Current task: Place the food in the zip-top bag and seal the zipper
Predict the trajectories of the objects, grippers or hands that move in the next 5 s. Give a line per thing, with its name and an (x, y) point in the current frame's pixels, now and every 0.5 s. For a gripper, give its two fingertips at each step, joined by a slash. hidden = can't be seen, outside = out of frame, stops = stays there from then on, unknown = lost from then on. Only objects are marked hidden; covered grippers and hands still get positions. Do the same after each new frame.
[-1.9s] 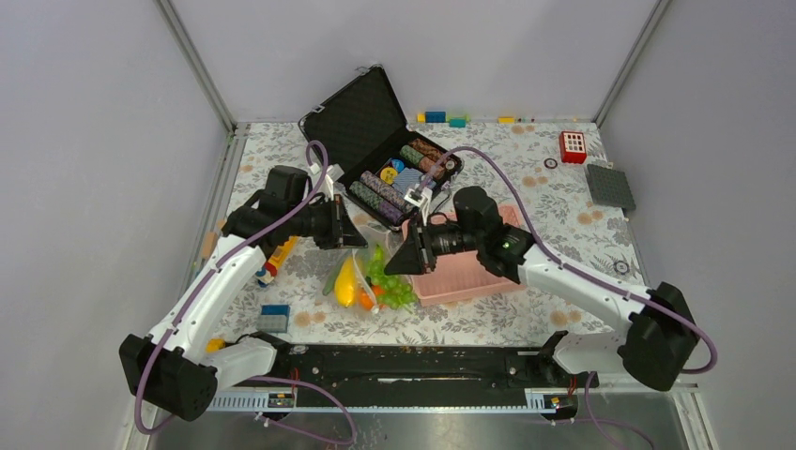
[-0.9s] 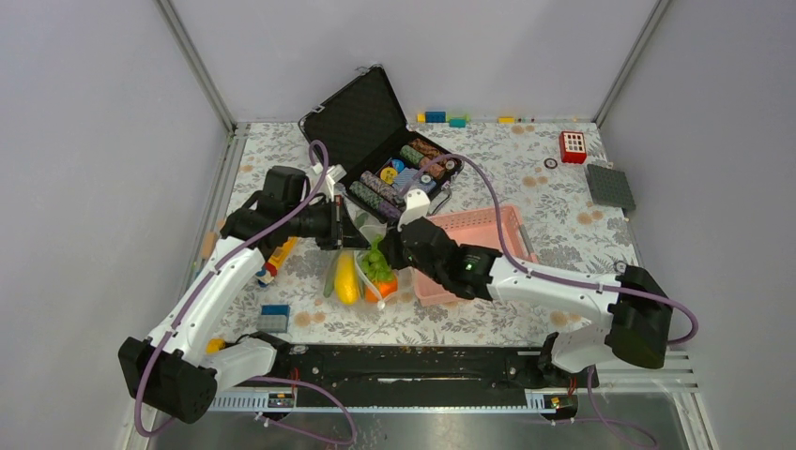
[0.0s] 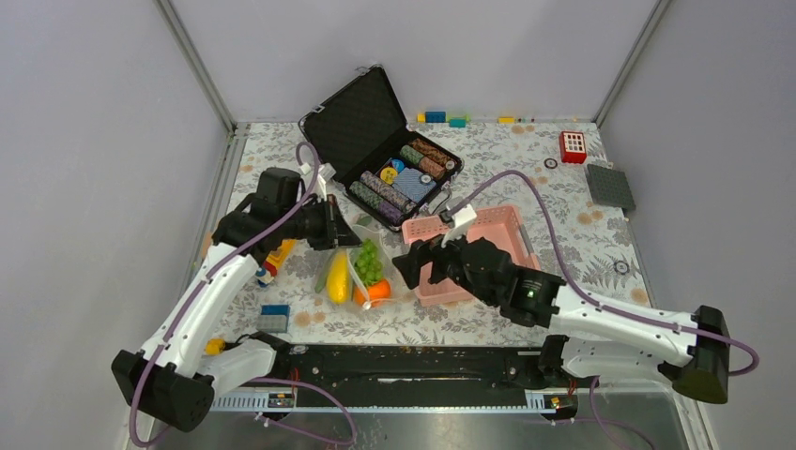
clear zip-top bag with white dots: (358, 267) (350, 265) (351, 265) (370, 276) (389, 280) (398, 290) (406, 298) (417, 276) (426, 256) (430, 255) (433, 253)
green grape bunch: (368, 264) (350, 254) (351, 256) (376, 269) (401, 277) (409, 287) (417, 296) (428, 280) (436, 265) (440, 265) (443, 265)
yellow toy fruit: (338, 277) (325, 278) (326, 281) (346, 287) (367, 292) (377, 297) (387, 302) hidden hidden hidden hidden
orange toy fruit: (372, 291) (362, 282) (363, 285) (383, 298) (404, 305) (410, 317) (415, 326) (407, 299) (401, 273) (404, 270) (407, 267)
pink plastic basket: (470, 255) (466, 255) (474, 255) (520, 258) (553, 260) stops
robot's left gripper: (361, 242)/(361, 242) (337, 237)/(338, 237) (339, 240)/(340, 239) (375, 254)/(376, 254) (399, 252)/(400, 252) (416, 266)/(416, 266) (418, 271)/(418, 272) (395, 232)/(416, 255) (373, 249)/(392, 279) (359, 236)/(378, 258) (371, 241)/(384, 267)
robot's right gripper: (393, 258)/(425, 241) (402, 254)/(437, 244) (412, 248)/(445, 245) (475, 245)/(508, 254) (453, 252)/(480, 230) (437, 283)/(434, 241) (426, 280)/(424, 273) (435, 261)/(435, 261) (448, 242)/(448, 242) (455, 238)/(455, 238) (459, 236)/(459, 236)

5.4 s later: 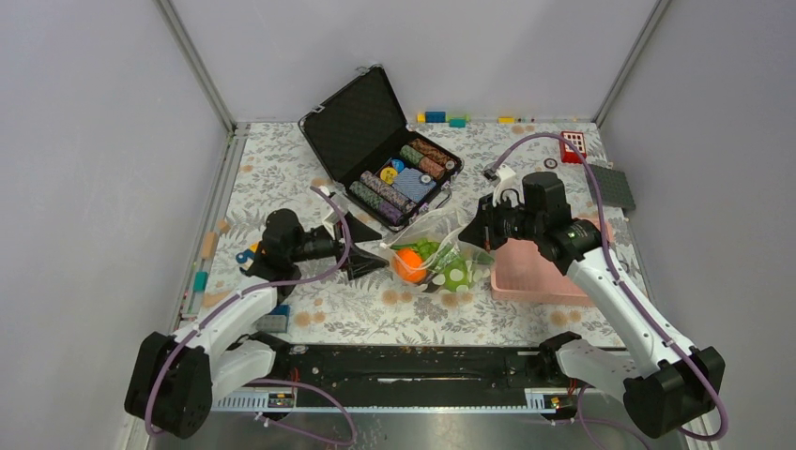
clear zip-top bag with white dots: (437, 252) (438, 252) (438, 253) (429, 259) (421, 265) (416, 270) (417, 275) (417, 283) (418, 294) stops
green grape bunch: (446, 265) (447, 265) (447, 265) (442, 266) (437, 268) (434, 269) (434, 274) (432, 283) (432, 294) stops
yellow toy fruit: hidden hidden hidden hidden hidden (392, 270) (393, 272) (394, 277) (398, 290) stops
orange toy fruit: (409, 265) (410, 264) (414, 263) (424, 269) (435, 275) (443, 280) (444, 281) stops
red-orange toy fruit: hidden hidden hidden hidden hidden (386, 292) (390, 294) (394, 300) (403, 317) (404, 322) (397, 318)
robot's left gripper: (382, 236)/(389, 261) (387, 241)/(391, 254) (390, 247)/(391, 248) (386, 242)/(387, 243) (398, 244)/(398, 245) (400, 245)/(401, 247) (399, 249)/(400, 251) (396, 252)/(397, 254) (396, 262)/(397, 264) (396, 252)/(402, 288) (403, 256)/(406, 274)
robot's right gripper: (460, 235)/(460, 235) (461, 236)/(461, 236) (464, 234)/(464, 234) (476, 246)/(488, 239) (471, 245)/(494, 215) (426, 263)/(434, 222) (399, 267)/(401, 223) (412, 274)/(410, 244) (420, 265)/(420, 265) (423, 272)/(423, 272) (420, 265)/(420, 265)

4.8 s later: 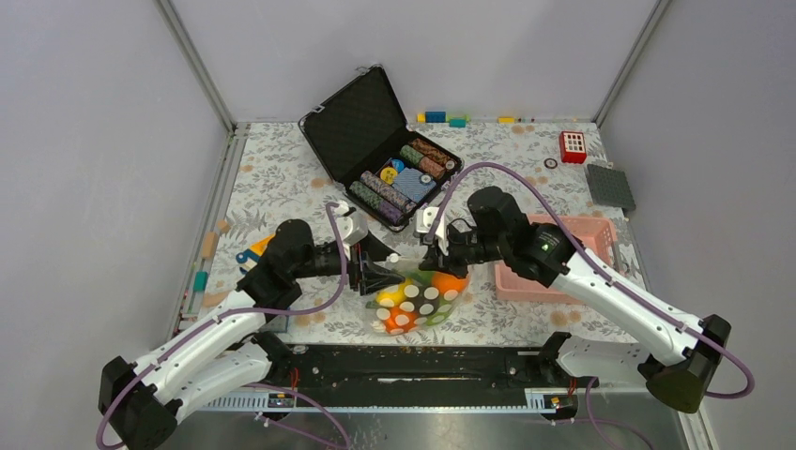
clear zip-top bag with white dots: (415, 296) (413, 294) (412, 292) (412, 293) (413, 293) (412, 294) (410, 293) (405, 291) (396, 285) (393, 278) (401, 277)
green grape bunch: (432, 298) (429, 296) (427, 295) (427, 295) (427, 297) (426, 298) (424, 299) (420, 299) (411, 296) (407, 294) (417, 290)
yellow toy fruit: (394, 295) (392, 291) (390, 287) (390, 289) (388, 291) (387, 292) (384, 291) (380, 288) (373, 281) (371, 272) (380, 265)
orange toy fruit: (450, 282) (449, 282) (448, 281) (448, 283) (446, 286) (443, 287) (440, 287) (436, 286) (428, 280) (425, 273) (431, 271)
red-orange toy fruit: (398, 319) (394, 316) (391, 314) (392, 315) (388, 315) (385, 315) (382, 314) (377, 311) (369, 306) (367, 295) (378, 287)
robot's left gripper: (402, 258)/(406, 277) (405, 254)/(408, 268) (406, 256)/(408, 266) (408, 263)/(408, 264) (405, 267)/(405, 268) (404, 268)/(404, 269) (400, 266)/(400, 266) (398, 264)/(399, 264) (385, 250)/(385, 251) (362, 241)/(363, 242) (356, 239)/(356, 239)
robot's right gripper: (419, 266)/(419, 266) (419, 265)/(419, 265) (420, 263)/(420, 263) (419, 270)/(421, 259) (395, 268)/(396, 244) (388, 263)/(388, 257) (389, 264)/(389, 260) (399, 264)/(399, 261) (418, 261)/(419, 257) (433, 253)/(435, 250) (439, 253)/(440, 249)

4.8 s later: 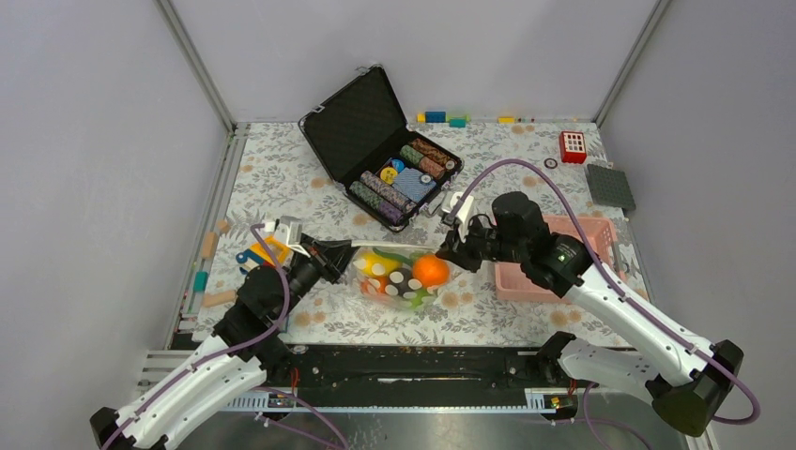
clear zip-top bag with white dots: (398, 276) (407, 281) (415, 285) (416, 285) (413, 284) (403, 283) (401, 284) (400, 285) (402, 281) (399, 278) (394, 277)
green grape bunch: (414, 288) (422, 294) (429, 299) (430, 299) (427, 297) (420, 297) (418, 298) (419, 299) (422, 296) (418, 294) (412, 294)
yellow toy fruit: (377, 264) (385, 269) (393, 274) (391, 274) (385, 275) (372, 278) (371, 278) (371, 279) (373, 277) (370, 275) (365, 273)
orange toy fruit: (430, 270) (434, 275) (437, 280) (437, 279) (434, 274) (424, 272) (423, 276) (423, 278) (424, 268) (419, 264) (412, 262)
red-orange toy fruit: (376, 286) (383, 290) (390, 294) (393, 294) (390, 295) (381, 297) (378, 298) (377, 299) (380, 297) (376, 295) (367, 294)
robot's left gripper: (355, 238)/(356, 239) (355, 224)/(381, 243) (405, 222)/(414, 264) (421, 265)/(421, 266) (417, 256)/(417, 257) (406, 255)/(407, 256) (405, 261)/(405, 262) (404, 263)/(405, 264) (402, 255)/(403, 256) stops
robot's right gripper: (438, 252)/(440, 249) (441, 259)/(442, 256) (436, 263)/(437, 260) (438, 264)/(438, 261) (444, 256)/(445, 253) (474, 255)/(474, 254) (446, 271)/(446, 251) (421, 262)/(421, 257) (425, 255)/(425, 252) (459, 257)/(459, 253) (457, 264)/(458, 261)

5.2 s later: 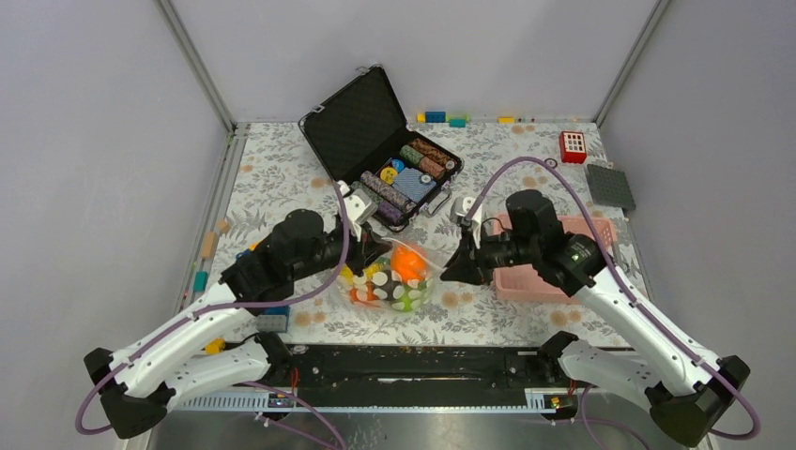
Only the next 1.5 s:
clear zip-top bag with white dots: (392, 276) (389, 294) (398, 289) (408, 276)
green grape bunch: (409, 293) (407, 312) (413, 307) (420, 295)
yellow toy fruit: (362, 272) (361, 282) (370, 277) (378, 267)
orange toy fruit: (408, 261) (410, 278) (422, 272) (433, 259)
red-orange toy fruit: (363, 293) (365, 312) (373, 309) (381, 298)
robot's left gripper: (390, 244)/(391, 245) (385, 271)/(386, 272) (366, 226)/(403, 234) (291, 207)/(330, 191)
robot's right gripper: (440, 276)/(441, 273) (437, 293)/(438, 291) (467, 267)/(475, 266) (481, 245)/(518, 247)

